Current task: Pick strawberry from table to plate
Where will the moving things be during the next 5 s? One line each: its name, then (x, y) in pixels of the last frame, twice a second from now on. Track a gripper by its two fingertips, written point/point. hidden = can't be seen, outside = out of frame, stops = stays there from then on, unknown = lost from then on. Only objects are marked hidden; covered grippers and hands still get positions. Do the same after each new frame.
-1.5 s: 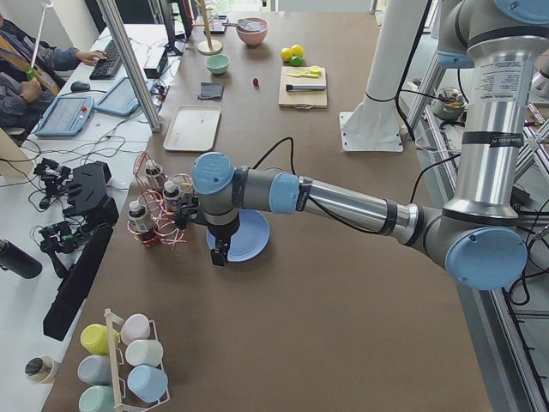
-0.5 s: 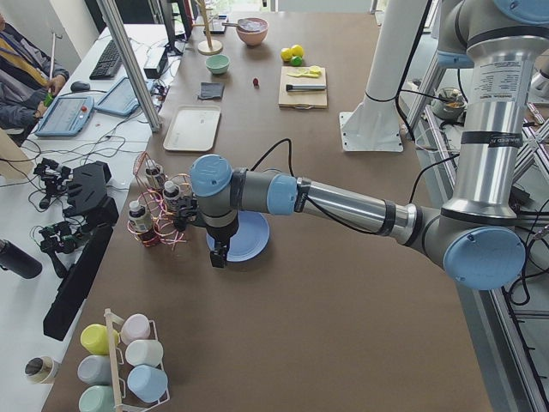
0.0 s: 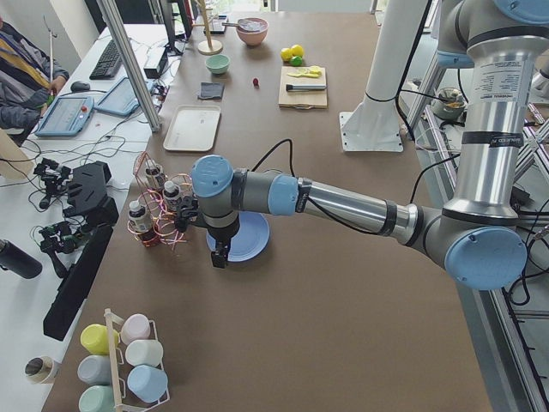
blue plate: (238, 234) (238, 234) (238, 234) (238, 234) (238, 234) (238, 234) (238, 234) (238, 234) (236, 229) (236, 208) (238, 177)
left gripper: (219, 268)/(221, 263) (218, 269)/(221, 264) (218, 270)/(220, 264) (217, 270)/(220, 265) (216, 275)/(218, 270) (217, 275)/(220, 269) (221, 272)/(223, 265) (224, 269)/(226, 262) (224, 264)/(225, 258) (228, 241)/(228, 237) (235, 207)/(236, 203)

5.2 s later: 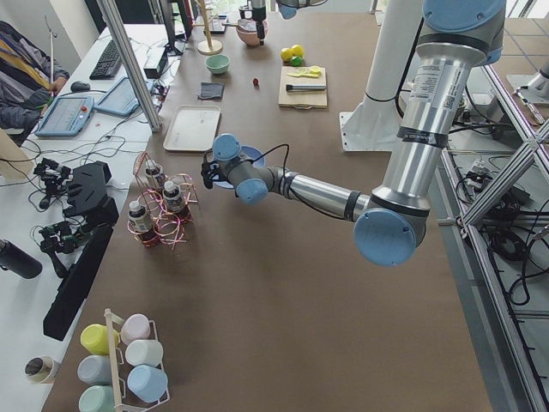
blue plate: (239, 167) (251, 153) (263, 139) (272, 129) (273, 130) stops
red strawberry: (256, 82) (256, 82) (256, 82) (255, 82) (254, 82) (254, 82) (257, 88) (269, 105) (276, 123) (276, 131) (276, 131)
left gripper: (238, 197)/(238, 193) (253, 179)/(253, 176) (268, 162)/(268, 158) (279, 150)/(279, 146) (280, 151)/(280, 147) (281, 152)/(281, 147) (275, 160)/(275, 155) (250, 183)/(250, 179) (235, 203)/(236, 198) (234, 208)/(235, 203) (232, 207)/(233, 203)
right gripper: (262, 45)/(261, 42) (260, 60)/(259, 56) (258, 74)/(258, 70) (256, 84)/(256, 80) (255, 84)/(255, 80) (254, 84)/(254, 80) (257, 89)/(257, 86) (269, 107)/(269, 103) (276, 124)/(276, 121) (270, 120)/(270, 117) (261, 100)/(261, 96)

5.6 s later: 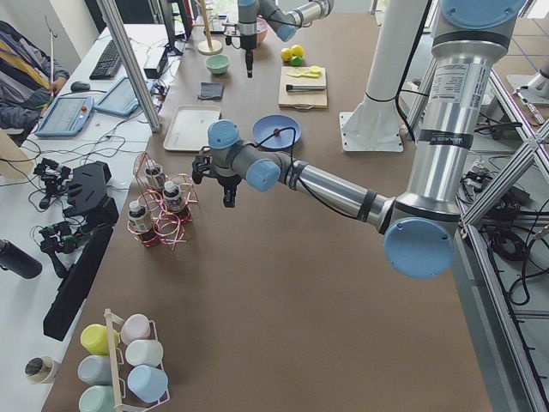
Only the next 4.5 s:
left gripper: (229, 207)/(230, 203) (213, 231)/(214, 226) (206, 266)/(208, 261) (209, 279)/(211, 274) (214, 287)/(216, 282) (220, 295)/(221, 290) (233, 300)/(234, 295) (228, 295)/(229, 290) (224, 291)/(225, 286) (222, 290)/(224, 285)
right gripper: (250, 78)/(250, 74) (245, 37)/(245, 34) outside outside outside outside outside outside outside outside

